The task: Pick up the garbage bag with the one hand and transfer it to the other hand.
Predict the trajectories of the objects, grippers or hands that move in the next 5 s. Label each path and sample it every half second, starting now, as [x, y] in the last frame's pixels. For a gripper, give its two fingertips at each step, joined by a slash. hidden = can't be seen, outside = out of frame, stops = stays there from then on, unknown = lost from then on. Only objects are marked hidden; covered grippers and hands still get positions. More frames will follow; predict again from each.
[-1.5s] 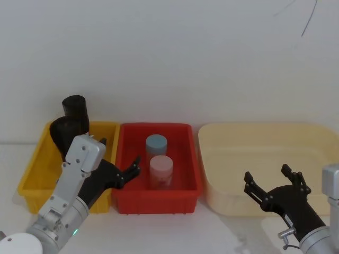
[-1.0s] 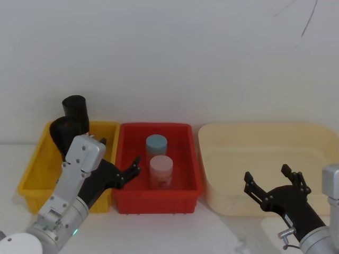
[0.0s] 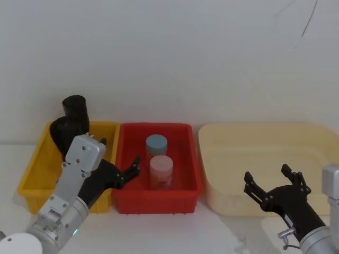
left gripper: [104, 139]/[139, 158] [77, 131]/[112, 151] [50, 124]/[86, 144] [35, 130]/[69, 146] [21, 135]/[52, 149] [30, 133]/[58, 146] [48, 127]/[71, 144] [64, 125]/[88, 141] [69, 124]/[92, 139] [72, 124]/[93, 139] [73, 125]/[93, 138]
right gripper: [247, 174]/[284, 166] [229, 155]/[265, 147] [210, 137]/[245, 129] [189, 136]/[224, 127] [169, 135]/[202, 126] [159, 139]/[192, 130] [158, 142]/[190, 134] [157, 147]/[188, 138] [154, 154]/[183, 146] [150, 161]/[179, 151] [149, 165]/[176, 155]

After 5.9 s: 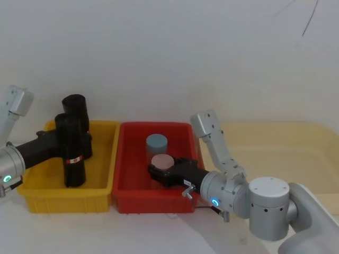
black garbage bag roll: [71, 150] [90, 122] [109, 94] [151, 72] [211, 62] [240, 66] [248, 67] [250, 68] stops
toothpick jar with pink lid: [162, 171] [177, 149] [192, 126] [230, 109] [278, 115] [293, 123] [271, 141] [238, 160] [226, 171] stops
left gripper: [78, 128]/[91, 136] [96, 100]/[109, 110] [113, 73]/[127, 83] [156, 52]/[170, 61] [218, 43]/[231, 52] [248, 46]/[261, 55] [257, 48]/[269, 56] [259, 48]/[271, 56] stops
right gripper: [150, 167]/[171, 158] [165, 143]/[187, 133] [179, 118]/[203, 108] [217, 101]/[243, 93] [263, 106]/[292, 99] [278, 114]/[306, 108] [263, 103]/[295, 95] [256, 104]/[291, 89] [247, 106]/[284, 88] [237, 100]/[274, 85] [234, 90]/[266, 80]

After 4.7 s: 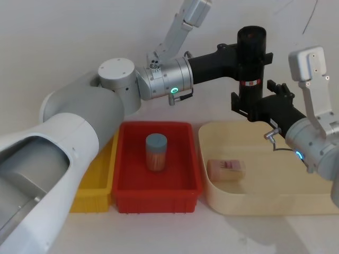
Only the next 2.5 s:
black garbage bag roll: [251, 68] [251, 68] [251, 68] [266, 93] [284, 124] [302, 155]
left gripper: [261, 48]/[273, 57] [261, 48]/[273, 57] [261, 48]/[273, 57] [259, 46]/[274, 59] [257, 44]/[276, 60] [256, 43]/[277, 62]
right gripper: [234, 95]/[270, 82] [234, 87]/[263, 79] [235, 84]/[261, 77] [248, 87]/[277, 81] [265, 91]/[297, 86] [281, 95]/[318, 91]

